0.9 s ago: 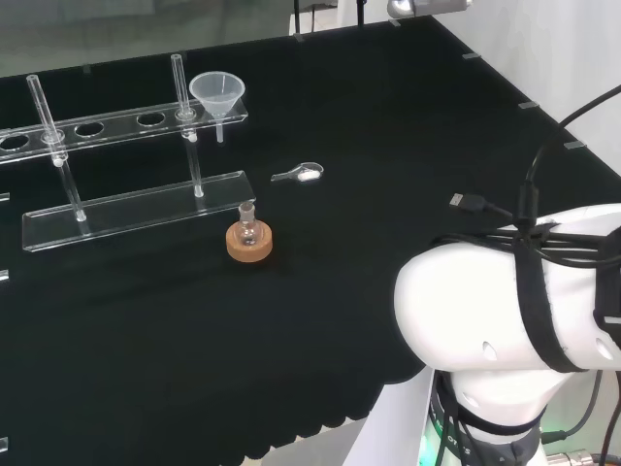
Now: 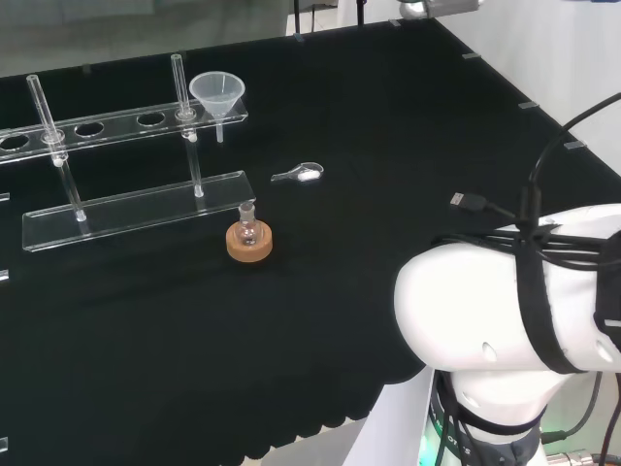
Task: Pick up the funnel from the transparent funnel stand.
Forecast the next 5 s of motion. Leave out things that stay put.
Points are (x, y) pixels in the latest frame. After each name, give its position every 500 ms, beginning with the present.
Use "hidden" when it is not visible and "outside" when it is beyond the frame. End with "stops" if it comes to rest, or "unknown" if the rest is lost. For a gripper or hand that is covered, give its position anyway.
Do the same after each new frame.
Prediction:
robot's hand: outside outside outside outside outside (215, 34) (195, 64) (191, 83) (196, 88) (205, 84) (208, 86)

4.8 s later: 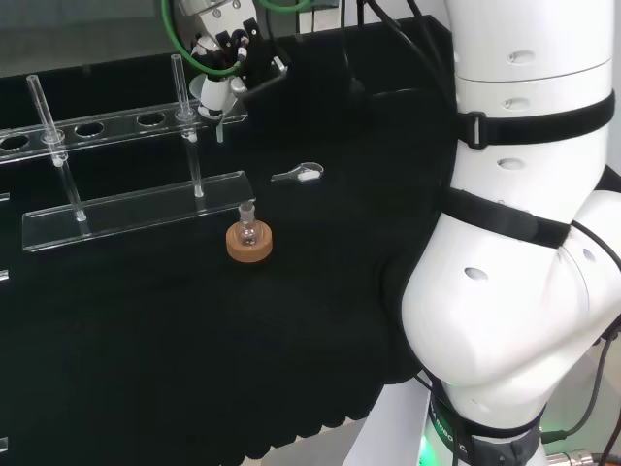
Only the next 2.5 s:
translucent plastic funnel: (217, 97) (217, 97) (218, 96) (216, 81) (217, 48) (223, 26)
robot's hand: (212, 88) (213, 94) (218, 95) (217, 81) (220, 51) (235, 26)

